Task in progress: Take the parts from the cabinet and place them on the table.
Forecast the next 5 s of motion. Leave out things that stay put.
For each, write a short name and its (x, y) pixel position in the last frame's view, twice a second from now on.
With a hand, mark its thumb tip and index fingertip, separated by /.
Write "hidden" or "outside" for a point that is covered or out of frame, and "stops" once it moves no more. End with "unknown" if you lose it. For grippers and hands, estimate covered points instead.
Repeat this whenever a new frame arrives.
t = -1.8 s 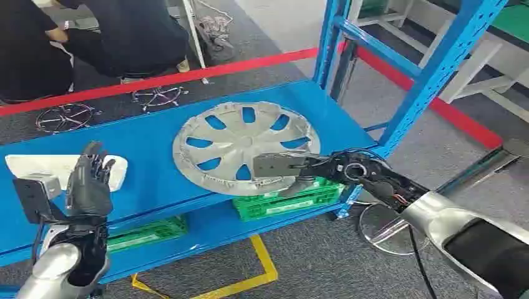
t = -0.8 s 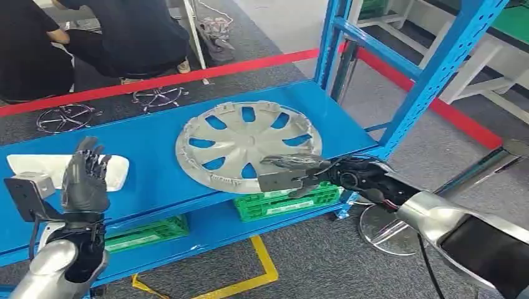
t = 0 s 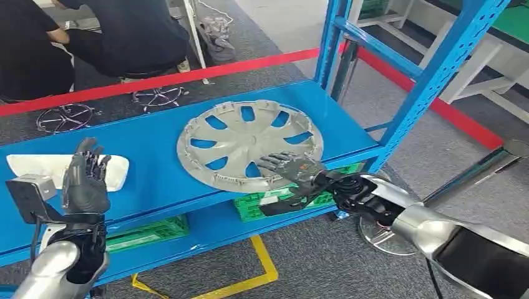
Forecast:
silver wheel hubcap: (250, 145) (248, 146) (253, 145) (247, 109) (242, 74) (226, 56) (222, 59) (228, 66) (225, 73) (224, 80) (200, 92)
left robot hand: (107, 157)/(90, 139) (110, 157)/(94, 139) (111, 157)/(94, 138) (107, 157)/(92, 139) (102, 158)/(91, 139) (114, 160)/(92, 138) (127, 163)/(96, 138) (130, 164)/(99, 138) (130, 163)/(98, 137) (134, 162)/(103, 136) (129, 162)/(95, 137)
right robot hand: (279, 190)/(255, 164) (275, 185)/(260, 171) (271, 178)/(258, 168) (274, 146)/(278, 127) (277, 114)/(297, 85) (272, 107)/(300, 73) (272, 113)/(300, 78) (274, 116)/(304, 82) (271, 121)/(301, 87) (271, 129)/(300, 95) (252, 141)/(280, 106)

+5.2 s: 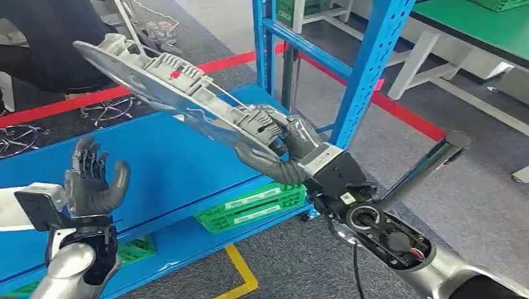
silver wheel hubcap: (182, 97) (170, 108) (126, 118) (132, 122) (105, 128) (122, 126) (99, 126) (108, 128) (117, 130) (128, 126) (116, 127)
left robot hand: (122, 163)/(87, 138) (138, 157)/(107, 132) (125, 158)/(90, 133) (139, 152)/(106, 128) (119, 155)/(83, 133) (134, 151)/(99, 129) (118, 156)/(82, 135) (124, 154)/(90, 134) (129, 155)/(93, 134) (134, 150)/(101, 128) (122, 152)/(87, 131)
right robot hand: (238, 146)/(266, 111) (233, 157)/(259, 121) (198, 164)/(222, 125) (197, 164)/(217, 127) (168, 168)/(191, 132) (179, 168)/(199, 133) (160, 170)/(183, 135) (165, 169)/(187, 135) (164, 171)/(186, 135) (172, 167)/(194, 133) (162, 170)/(183, 135)

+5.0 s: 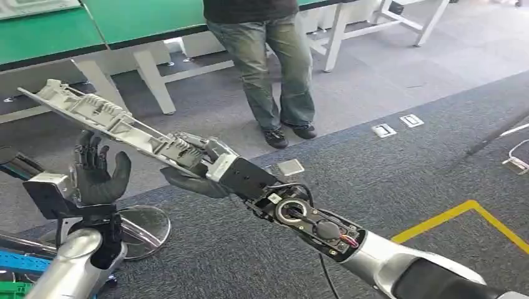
silver wheel hubcap: (116, 127) (146, 129) (198, 115) (268, 102) (300, 98) (323, 97) (314, 93) (334, 96) (330, 93) (337, 94) (334, 95)
left robot hand: (122, 152)/(87, 131) (141, 151)/(109, 128) (131, 162)/(98, 140) (145, 158)/(114, 135) (145, 155)/(114, 132) (141, 154)/(112, 130) (130, 155)/(98, 133) (140, 150)/(110, 127) (130, 152)/(99, 128) (133, 150)/(104, 127) (129, 149)/(99, 126)
right robot hand: (162, 170)/(183, 135) (190, 163)/(212, 131) (227, 149)/(253, 120) (290, 133)/(319, 105) (319, 129)/(350, 103) (340, 127)/(372, 103) (329, 122)/(363, 98) (351, 122)/(385, 101) (344, 119)/(379, 97) (351, 119)/(388, 98) (350, 119)/(387, 97)

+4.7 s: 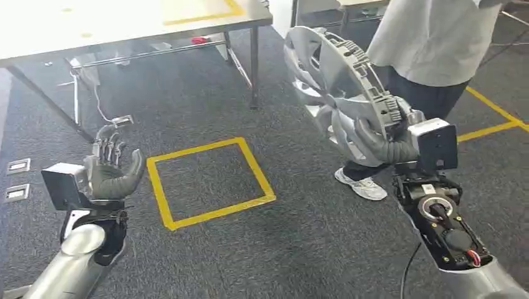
silver wheel hubcap: (342, 96) (329, 94) (327, 94) (327, 95) (325, 95) (323, 95) (329, 94) (334, 95) (334, 97) (326, 95) (336, 94)
left robot hand: (137, 149)/(110, 126) (124, 149)/(92, 127) (122, 153)/(91, 130) (122, 155)/(91, 131) (120, 154)/(89, 130) (119, 153)/(86, 129) (123, 153)/(90, 130) (129, 152)/(98, 129) (132, 151)/(103, 127) (126, 153)/(96, 129) (133, 150)/(103, 125)
right robot hand: (358, 120)/(395, 99) (345, 118)/(382, 96) (343, 119)/(379, 97) (342, 120)/(379, 98) (341, 120)/(377, 98) (339, 121)/(375, 98) (345, 121)/(380, 98) (350, 122)/(386, 99) (351, 124)/(387, 101) (343, 122)/(379, 99) (354, 121)/(391, 100)

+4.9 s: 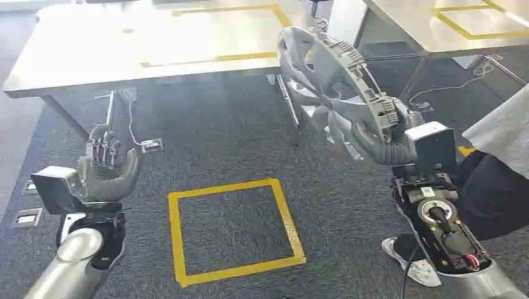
silver wheel hubcap: (336, 94) (334, 92) (333, 90) (332, 86) (327, 77) (326, 73) (315, 72) (296, 60) (282, 58) (282, 69) (274, 76)
left robot hand: (133, 149)/(103, 125) (130, 150)/(100, 125) (129, 150)/(98, 125) (131, 150)/(100, 125) (132, 150)/(101, 124) (137, 146)/(107, 119) (141, 143)/(110, 117) (149, 140)/(119, 113) (153, 138)/(124, 111) (157, 138)/(129, 111) (159, 138)/(133, 110)
right robot hand: (355, 121)/(391, 100) (352, 120)/(389, 98) (350, 118)/(387, 96) (349, 113)/(385, 92) (344, 104)/(379, 83) (339, 98)/(373, 76) (326, 93)/(356, 73) (308, 82)/(335, 63) (292, 77)/(319, 58) (288, 81)/(316, 62) (278, 87)/(300, 66)

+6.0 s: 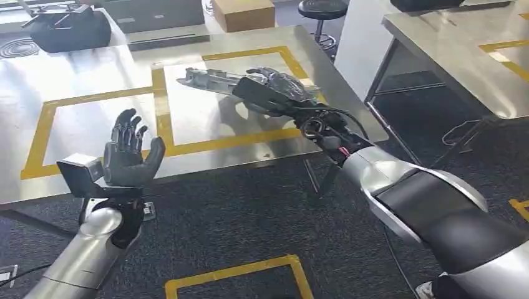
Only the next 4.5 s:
silver wheel hubcap: (241, 91) (246, 120) (248, 121) (248, 121) (249, 121) (252, 121) (256, 122) (251, 121) (264, 117) (256, 112)
left robot hand: (158, 138)/(131, 110) (160, 137)/(135, 107) (161, 139)/(136, 111) (142, 143)/(125, 118) (122, 148)/(115, 124) (113, 148)/(112, 126) (113, 144)/(117, 122) (101, 146)/(106, 122) (115, 141)/(120, 118) (105, 143)/(108, 121)
right robot hand: (246, 102)/(247, 71) (244, 107)/(236, 73) (240, 113)/(231, 91) (258, 107)/(243, 90) (276, 101)/(255, 90) (303, 100)/(272, 88) (332, 106)/(289, 86) (330, 108)/(286, 86) (346, 111)/(301, 86) (336, 107)/(292, 85)

